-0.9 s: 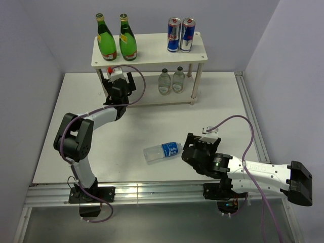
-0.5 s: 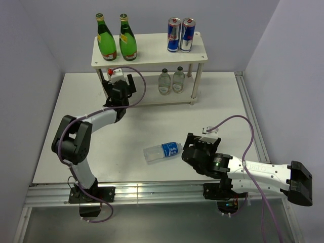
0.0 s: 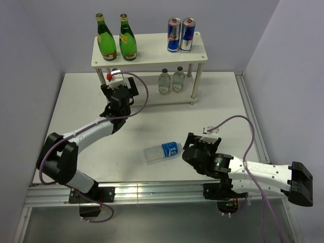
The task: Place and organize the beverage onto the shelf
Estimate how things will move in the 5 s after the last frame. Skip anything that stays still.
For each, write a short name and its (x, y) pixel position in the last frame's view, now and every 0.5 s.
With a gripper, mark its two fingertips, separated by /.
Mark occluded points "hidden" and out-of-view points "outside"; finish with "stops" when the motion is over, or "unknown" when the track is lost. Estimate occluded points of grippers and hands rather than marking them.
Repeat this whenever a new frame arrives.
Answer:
blue-label water bottle: (162, 151) (162, 151) (162, 151) (163, 152) (165, 153) (150, 120) (141, 109) (139, 96) (141, 84) (142, 81) (138, 81)
robot's left gripper: (113, 88)/(130, 83) (147, 113)/(164, 120) (159, 140)/(170, 152) (162, 145)/(171, 157) (165, 146)/(172, 154) (152, 119)/(163, 125) (133, 102)/(145, 104) (133, 91)/(145, 92) (138, 81)/(149, 82) (139, 76)/(150, 76) (133, 76)/(144, 76)

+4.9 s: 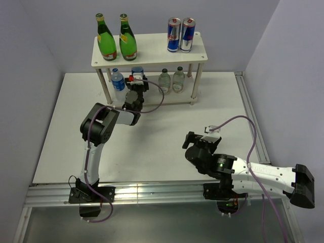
robot's left gripper: (133, 75)/(144, 75) (130, 79)/(144, 79) (127, 84)/(143, 84) (128, 88)/(144, 88) (125, 90)/(141, 89) (124, 89)/(140, 88) (124, 97)/(140, 97) (120, 119)/(141, 118) (96, 118)/(116, 111) (89, 114)/(110, 109) (87, 113)/(108, 108)
robot's right gripper: (187, 135)/(205, 138) (188, 135)/(205, 138) (188, 135)/(205, 138) (188, 135)/(205, 138) (189, 135)/(206, 138) (189, 135)/(206, 139) (189, 135)/(206, 139) (189, 136)/(206, 139) (196, 107)/(214, 112) (220, 102)/(236, 103) (205, 108)/(222, 106)

